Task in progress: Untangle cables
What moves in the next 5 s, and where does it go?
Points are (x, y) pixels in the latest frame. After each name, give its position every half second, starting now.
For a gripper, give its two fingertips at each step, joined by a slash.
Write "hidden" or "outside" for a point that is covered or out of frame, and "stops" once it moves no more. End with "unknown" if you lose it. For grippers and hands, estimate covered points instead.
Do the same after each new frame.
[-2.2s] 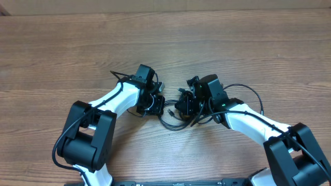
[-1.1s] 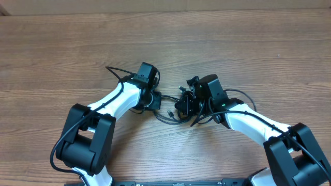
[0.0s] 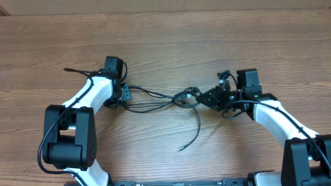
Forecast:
long thick black cable: (164, 105) (165, 107) (152, 102) (159, 99) (164, 98) (165, 98) (165, 98) (166, 98) (169, 99) (179, 103) (179, 103)
short thin black cable: (161, 99) (160, 101) (149, 94) (159, 90) (165, 90) (165, 90) (166, 90) (166, 89) (169, 90) (180, 94) (181, 94)
robot's left gripper: (120, 102)/(120, 101) (119, 103)/(119, 103) (107, 104)/(109, 104) (126, 100)/(128, 99) (134, 100)/(136, 99) (134, 100)/(136, 99) (134, 100)/(137, 99) (135, 100)/(136, 100) (143, 102)/(143, 102) (154, 106)/(155, 106) (154, 106)/(155, 106)
robot's right gripper: (198, 99)/(198, 99) (218, 114)/(218, 114) (215, 109)/(217, 110) (199, 112)/(204, 114) (186, 108)/(186, 109) (185, 99)/(193, 101) (190, 105)/(192, 106) (178, 95)/(183, 97) (174, 95)/(182, 97) (177, 94)/(185, 96) (174, 92)/(181, 94)

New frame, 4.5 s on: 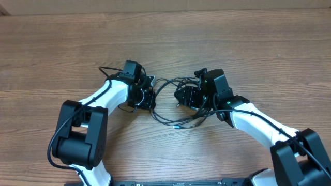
long thick black cable: (179, 103) (179, 103) (179, 103) (179, 103) (179, 103) (177, 103) (168, 100) (157, 99) (160, 99) (161, 99) (163, 99)
short thin black cable: (179, 94) (180, 94) (181, 94) (181, 94) (181, 94) (178, 94) (166, 92) (152, 92) (153, 92) (154, 92) (158, 92)
robot's left gripper: (153, 106)/(155, 106) (154, 106)/(155, 106) (154, 106)/(155, 106) (154, 106)/(155, 106) (154, 106)/(155, 106) (153, 105)/(153, 105) (132, 102)/(133, 102) (113, 103)/(115, 102) (117, 102)/(127, 98) (119, 101)/(132, 96) (127, 101)/(141, 98)
robot's right gripper: (176, 94)/(184, 96) (174, 93)/(181, 94) (172, 92)/(181, 93) (175, 89)/(183, 90) (174, 93)/(175, 93) (170, 89)/(171, 89) (181, 76)/(181, 76) (201, 93)/(201, 93) (213, 97)/(215, 98) (210, 97)/(224, 104) (216, 102)/(231, 108)

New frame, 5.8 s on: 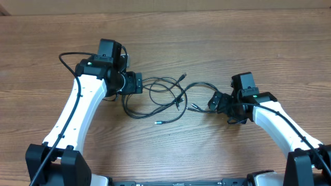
long thick black cable: (167, 101) (167, 101) (167, 101) (166, 99) (166, 98) (166, 94) (166, 80) (165, 76) (163, 78) stops
short thin black cable: (162, 92) (162, 92) (163, 92) (164, 91) (165, 89) (164, 85) (158, 70) (155, 64) stops
robot's left gripper: (119, 90)/(141, 87) (151, 89)/(152, 89) (165, 89)/(173, 89) (166, 94)/(177, 92) (178, 89)/(189, 85) (184, 84)/(185, 84) (183, 66)/(183, 66) (161, 65)/(161, 65) (157, 65)/(164, 64) (163, 89)/(175, 90) (159, 93)/(170, 96)

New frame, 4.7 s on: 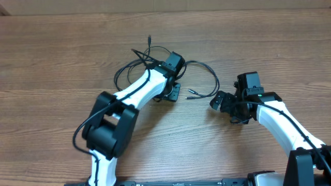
long thick black cable: (162, 80) (162, 80) (162, 80) (162, 80) (162, 80) (162, 80) (162, 80) (159, 83) (158, 104) (161, 125) (161, 127)
short thin black cable: (153, 64) (153, 64) (153, 64) (152, 63) (152, 63) (152, 63) (151, 63) (149, 67) (152, 88) (155, 107) (154, 110)
robot's left gripper: (161, 94)/(172, 96) (162, 91)/(169, 93) (170, 67)/(170, 67) (159, 59)/(159, 59) (146, 64)/(154, 66) (169, 61)/(173, 63) (166, 74)/(170, 76) (161, 86)/(166, 88) (163, 107)/(168, 108) (170, 125)/(171, 125) (163, 115)/(170, 118)

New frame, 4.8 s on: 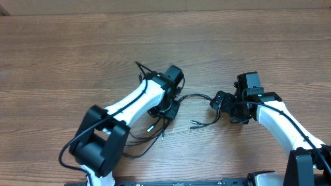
robot's left gripper: (163, 115)/(171, 118) (166, 118)/(172, 121) (166, 118)/(171, 121) (166, 121)/(169, 123) (166, 120)/(170, 122) (166, 121)/(169, 123) (165, 123)/(168, 124) stops

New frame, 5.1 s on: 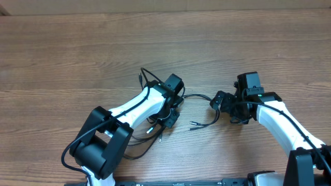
long thick black cable: (161, 128) (160, 127) (160, 126) (160, 123) (160, 120) stops
short thin black cable: (154, 110) (152, 108) (152, 105) (158, 97) (164, 89) (170, 80) (161, 43) (126, 54) (123, 67) (127, 89) (127, 104)
robot's left gripper: (166, 124)/(166, 124) (165, 120)/(165, 120) (166, 114)/(166, 114) (171, 89)/(171, 89) (172, 74)/(172, 74) (169, 57)/(169, 57) (141, 29)/(141, 29) (115, 23)/(116, 23) (103, 32)/(103, 32) (99, 77)/(99, 77) (89, 95)/(89, 95)
robot's right gripper: (212, 104)/(232, 114) (212, 100)/(232, 109) (203, 110)/(218, 119) (193, 107)/(207, 115) (176, 108)/(187, 112) (173, 110)/(187, 114) (175, 107)/(190, 111) (175, 106)/(192, 111) (174, 106)/(194, 112) stops

